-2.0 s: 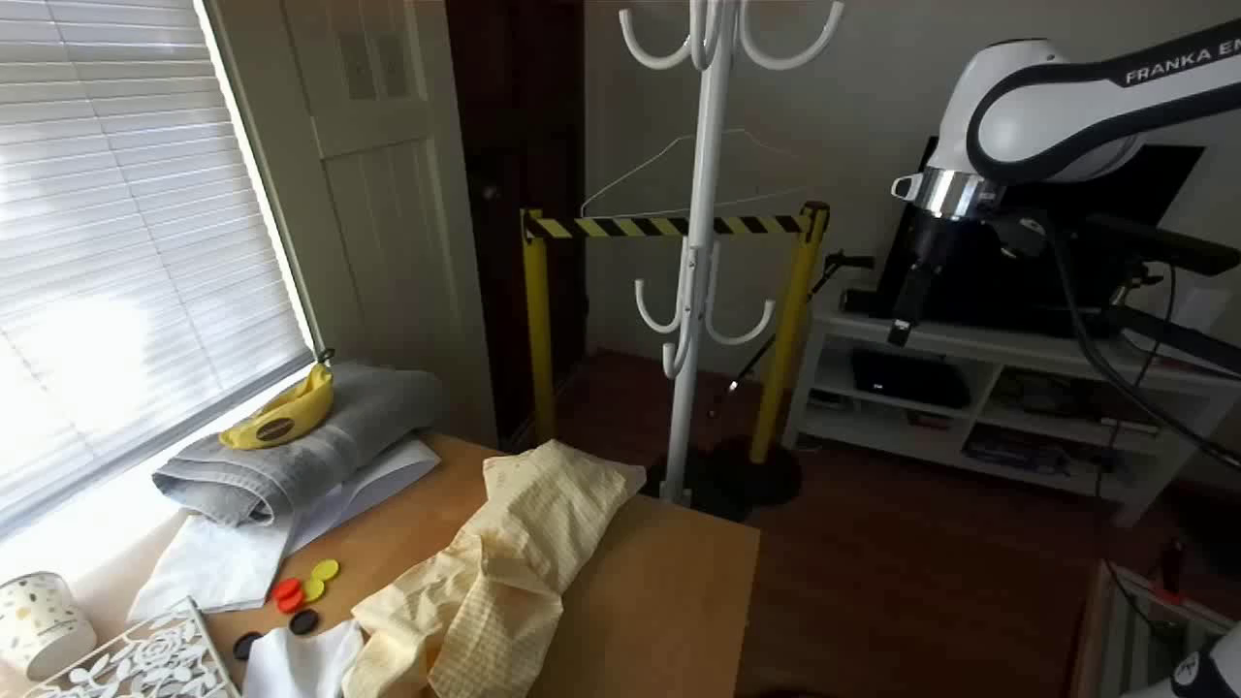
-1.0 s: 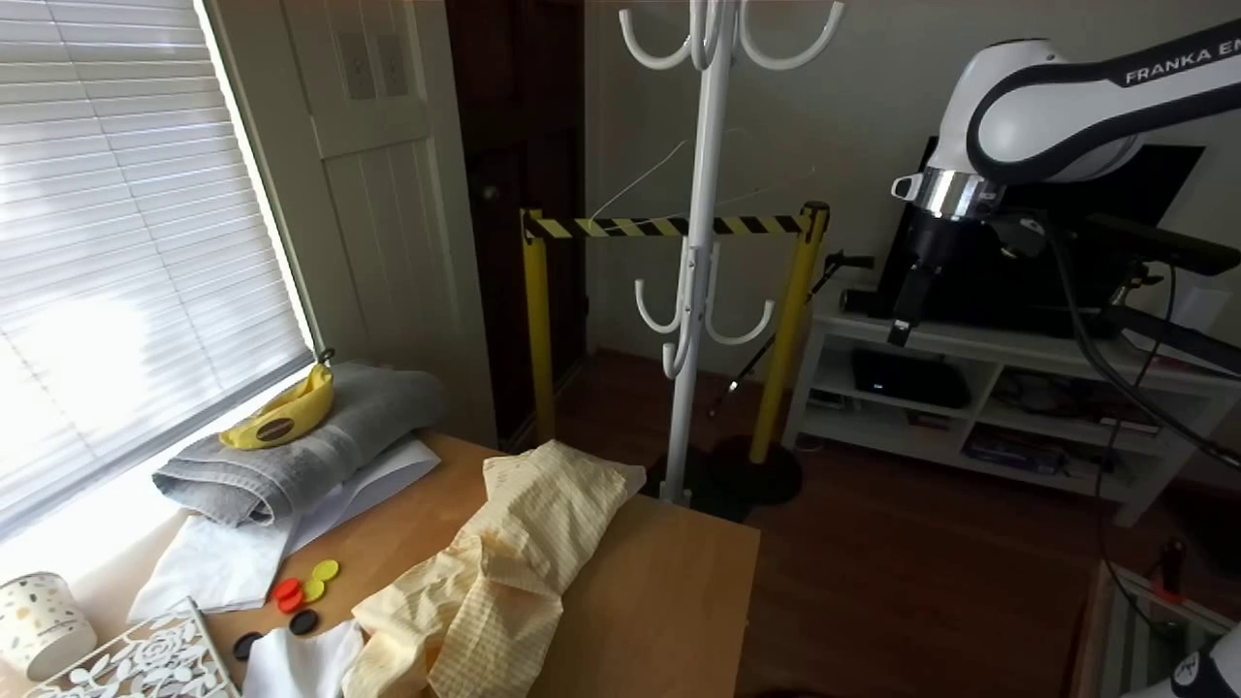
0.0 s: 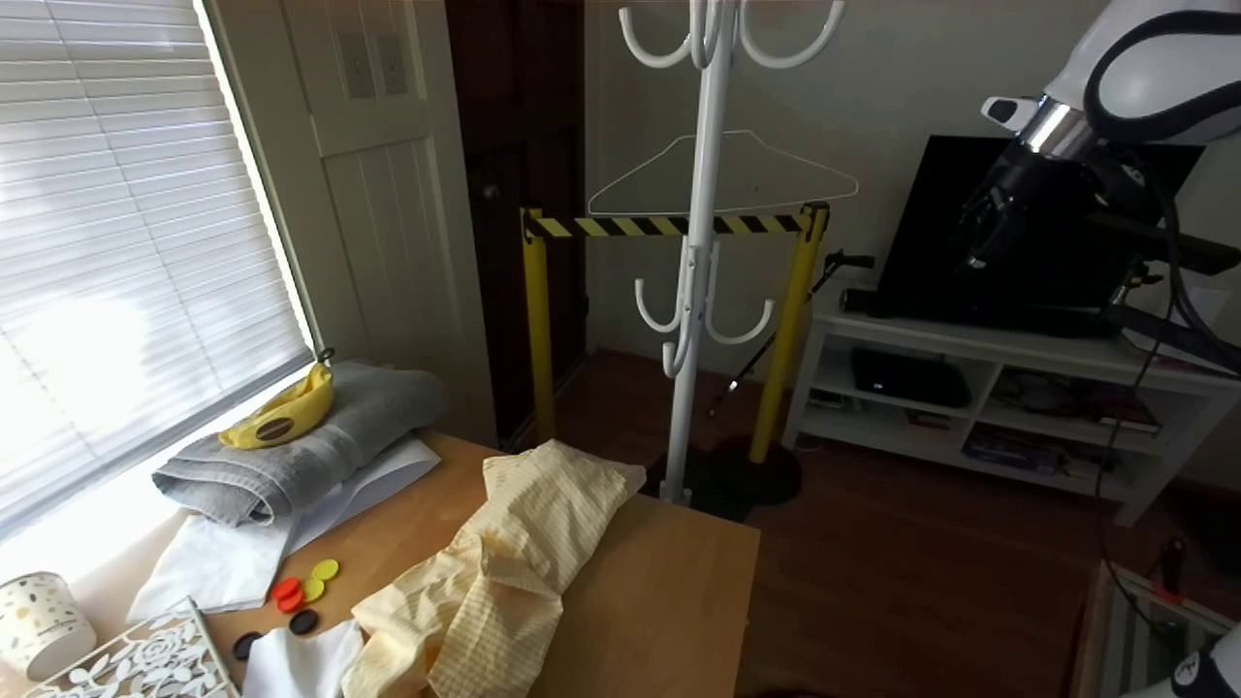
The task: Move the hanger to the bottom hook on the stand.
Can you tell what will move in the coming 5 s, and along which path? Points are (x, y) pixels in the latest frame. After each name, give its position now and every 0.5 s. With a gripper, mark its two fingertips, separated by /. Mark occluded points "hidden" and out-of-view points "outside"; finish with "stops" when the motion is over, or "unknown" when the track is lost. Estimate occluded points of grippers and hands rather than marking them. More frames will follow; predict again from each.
gripper: (954, 246)/(959, 276) (965, 167)/(977, 203) (943, 92)/(946, 109) (933, 88)/(934, 100) (954, 81)/(941, 85) (916, 68)/(915, 63) (905, 81)/(892, 80) (876, 112)/(861, 112) (872, 112)/(856, 112) (819, 148)/(802, 147) (804, 167)/(790, 172)

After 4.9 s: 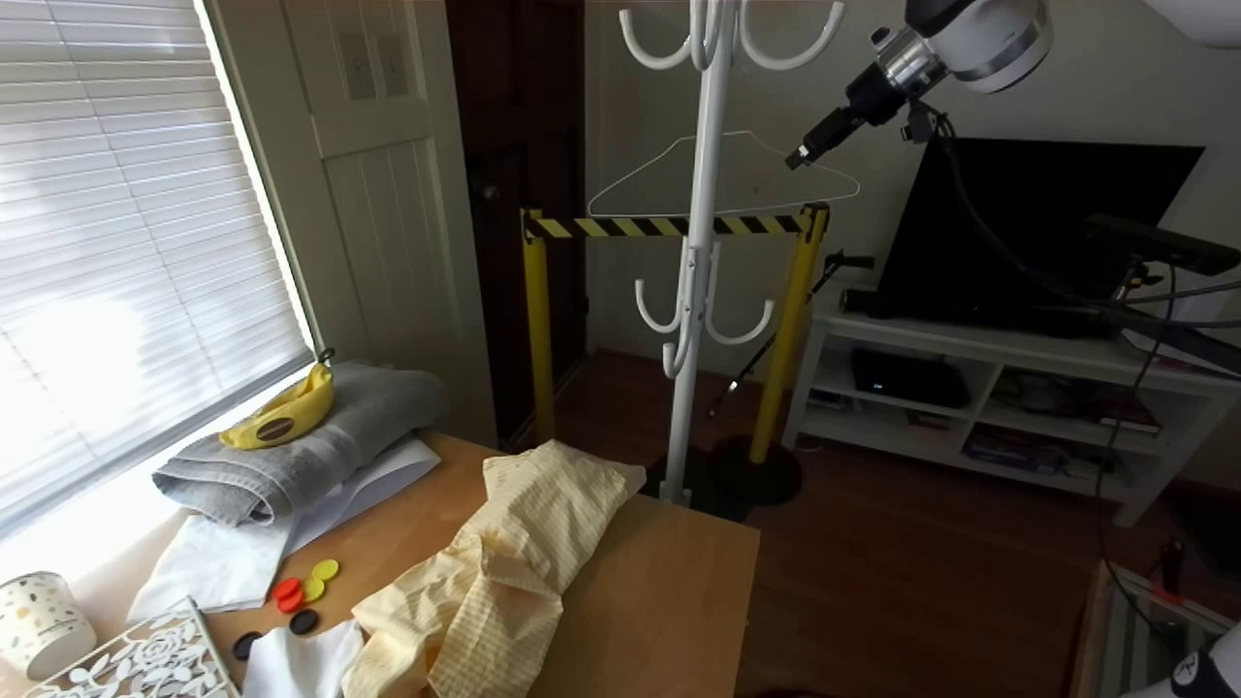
white wire hanger: (723, 173) (722, 173) (729, 153) (737, 132) (755, 117) (801, 118) (826, 131) (814, 137) (798, 132) (776, 107) (769, 131)
gripper: (806, 162)/(791, 166) (798, 175)/(791, 179) (795, 172)/(794, 172) (794, 153)/(794, 154) (813, 114)/(812, 115) (852, 106)/(851, 107) (862, 134)/(861, 135) (848, 157)/(847, 157) (836, 132)/(835, 132) (819, 100)/(819, 100) (806, 117)/(806, 117)

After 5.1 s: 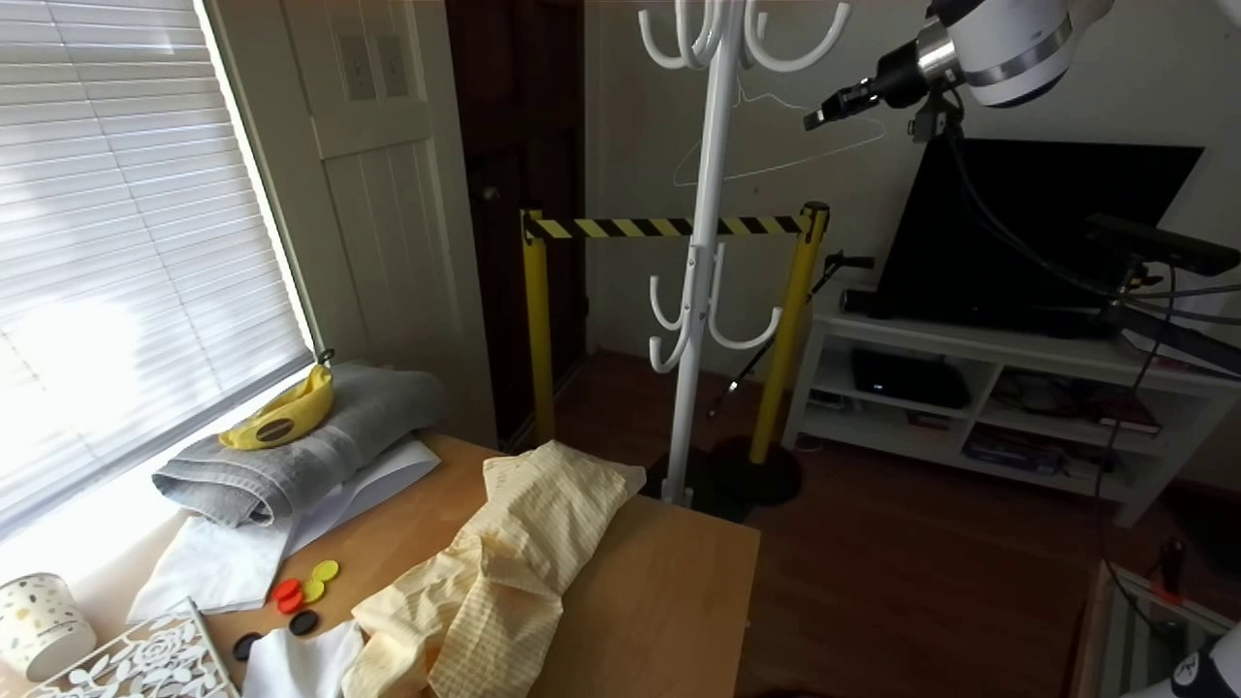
white wire hanger: (768, 134) (785, 196) (802, 257) (813, 253) (807, 266) (789, 298) (768, 335) (746, 372) (746, 375) (753, 384) (764, 392)
gripper: (808, 125)/(808, 125) (836, 200)/(836, 200) (839, 255)/(839, 255) (846, 245)/(846, 245) (840, 256)/(839, 256) (829, 320)/(829, 320) (793, 371)/(793, 372) (746, 378)/(746, 378) (748, 378)/(748, 379) (765, 387)/(764, 388) (783, 401)/(783, 401)

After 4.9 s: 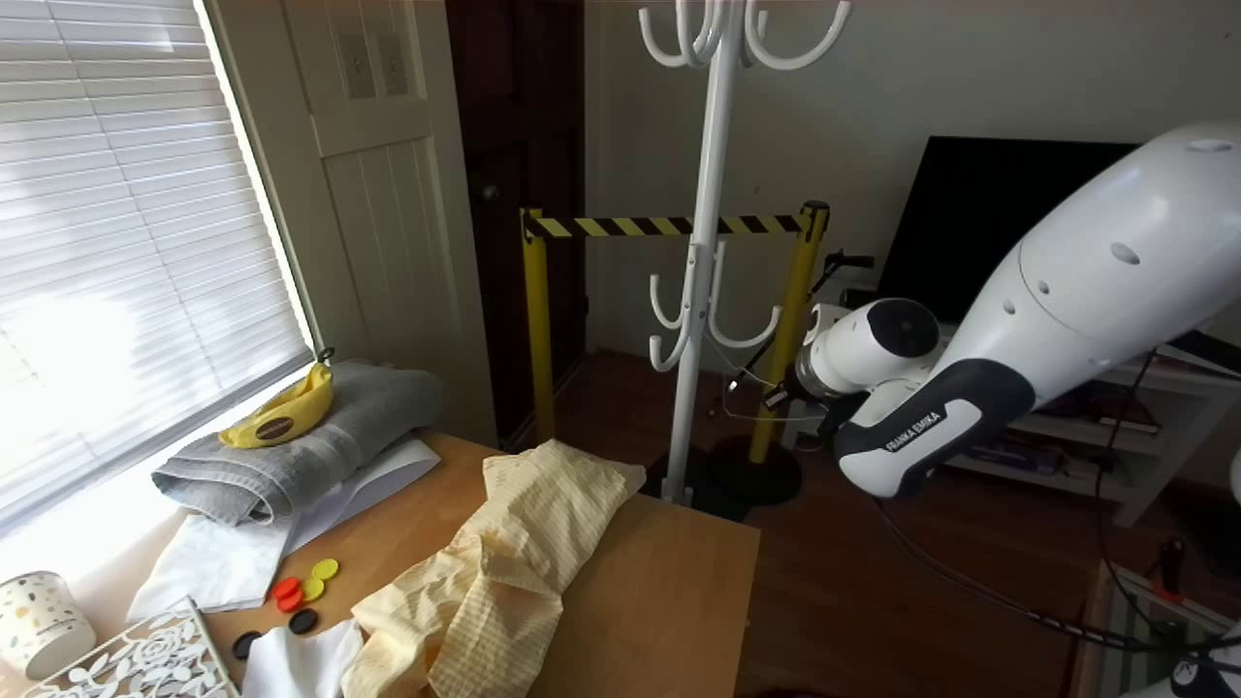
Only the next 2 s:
white wire hanger: (760, 388) (776, 402) (791, 417) (722, 404) (754, 413)
gripper: (774, 396)/(774, 397) (816, 407)/(815, 407) (812, 418)/(808, 420) (802, 416)/(777, 434) (771, 411)/(743, 453)

